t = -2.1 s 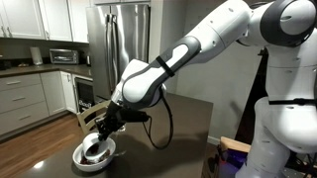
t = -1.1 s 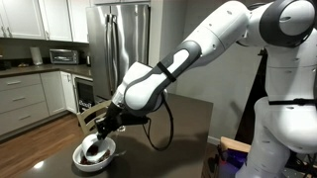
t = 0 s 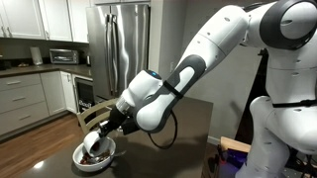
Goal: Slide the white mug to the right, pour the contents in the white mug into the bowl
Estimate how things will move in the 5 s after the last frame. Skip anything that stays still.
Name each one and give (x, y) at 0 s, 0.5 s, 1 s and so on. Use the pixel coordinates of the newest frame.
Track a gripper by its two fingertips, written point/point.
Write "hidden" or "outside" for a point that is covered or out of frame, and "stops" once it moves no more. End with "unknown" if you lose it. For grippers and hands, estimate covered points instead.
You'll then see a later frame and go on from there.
white mug: (95, 143) (96, 143) (95, 145) (93, 142) (92, 141) (90, 138) (88, 132) (87, 129) (89, 132) (88, 131) (86, 129)
gripper: (104, 135)/(101, 136) (104, 136)/(101, 137) (103, 137)/(101, 138) (101, 135)/(99, 136) (101, 134)/(98, 135) (100, 133)/(97, 134) (96, 124)/(93, 125) (97, 124)/(94, 125) (98, 126)/(95, 128) (97, 126)/(94, 127) (96, 123)/(93, 124)

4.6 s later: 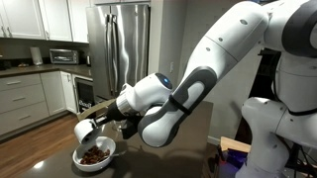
white mug: (87, 131) (86, 128) (84, 125) (82, 123) (84, 124) (89, 130) (91, 133) (86, 127) (78, 118) (77, 116) (83, 121)
gripper: (97, 125)/(94, 127) (96, 122)/(93, 124) (95, 120)/(92, 121) (92, 116)/(89, 118) (94, 118)/(91, 119) (99, 124)/(96, 125) (101, 128)/(98, 130) (96, 121)/(93, 122) (89, 112)/(86, 113) (84, 108)/(80, 109) (94, 116)/(91, 117)

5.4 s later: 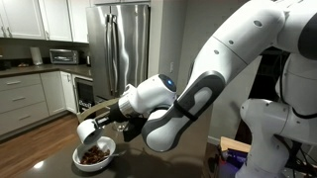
white mug: (90, 131) (91, 133) (93, 135) (94, 137) (94, 136) (95, 135) (95, 135) (95, 135) (98, 135) (101, 133) (102, 133)
gripper: (99, 126)/(96, 127) (102, 128)/(100, 129) (102, 128)/(99, 129) (103, 130)/(100, 131) (103, 129)/(100, 130) (103, 128)/(100, 128) (103, 128)/(100, 128) (103, 126)/(100, 126) (106, 127)/(103, 127) (109, 124)/(106, 123) (109, 123)/(106, 123)

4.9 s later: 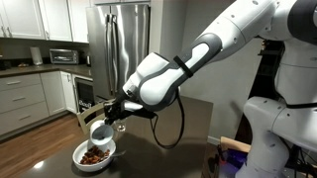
white mug: (101, 133) (103, 133) (107, 129) (110, 126) (110, 125) (112, 127) (114, 128) (114, 128) (118, 132) (120, 131) (121, 131)
gripper: (109, 123)/(106, 123) (111, 125)/(108, 124) (115, 121)/(112, 120) (118, 117)/(115, 117) (117, 117)/(115, 116) (118, 119)/(116, 118) (121, 121)/(118, 120) (121, 120)/(118, 119) (125, 123)/(122, 123) (127, 122)/(124, 121) (127, 122)/(124, 121)

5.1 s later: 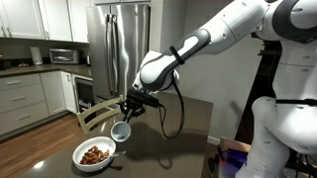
white mug: (121, 131) (124, 129) (127, 128) (130, 126) (133, 124) (134, 124) (135, 124) (136, 122) (138, 120) (138, 121) (138, 123)
gripper: (127, 122)/(124, 121) (131, 123)/(129, 122) (134, 119)/(131, 118) (136, 117)/(133, 116) (139, 116)/(137, 115) (141, 116)/(139, 115) (142, 116)/(139, 115) (143, 116)/(141, 115) (145, 113)/(143, 112) (145, 115)/(143, 113) (145, 117)/(143, 115)

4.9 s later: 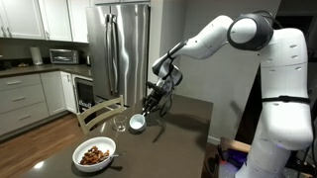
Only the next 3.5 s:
gripper: (144, 116)/(143, 115) (144, 117)/(143, 116) (146, 117)/(144, 116) (148, 117)/(146, 116) (149, 115)/(147, 114) (150, 116)/(146, 113) (151, 115)/(144, 108) (150, 111)/(140, 103)

